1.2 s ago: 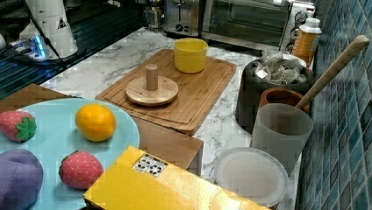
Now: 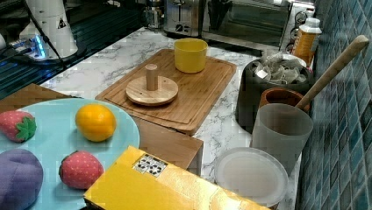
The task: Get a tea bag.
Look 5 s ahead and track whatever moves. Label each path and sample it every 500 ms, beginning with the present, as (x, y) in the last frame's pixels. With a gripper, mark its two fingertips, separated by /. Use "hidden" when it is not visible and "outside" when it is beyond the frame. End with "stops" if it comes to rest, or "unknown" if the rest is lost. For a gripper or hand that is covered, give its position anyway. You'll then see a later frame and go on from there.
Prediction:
grey mesh tea bag: (272, 61) (272, 61) (272, 61) (272, 61) (272, 61) (273, 62) (274, 63) (271, 61) (267, 43) (266, 12) hidden
grey mesh tea bag: (278, 75) (278, 75) (278, 75) (278, 75) (278, 75) (278, 75) (278, 75) (276, 73) (273, 69) (269, 60) (258, 40)
black robot gripper: outside outside (238, 20)/(268, 15) (243, 32)/(274, 27) (250, 52)/(283, 47) (258, 61)/(283, 56) (265, 63)/(277, 60) (264, 61)/(271, 58) (260, 57)/(267, 55) outside outside

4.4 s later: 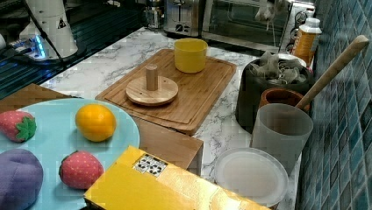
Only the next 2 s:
grey mesh tea bag: (266, 12) hidden hidden hidden (202, 6)
grey mesh tea bag: (271, 64) (260, 44) (246, 36) (228, 48) (210, 60)

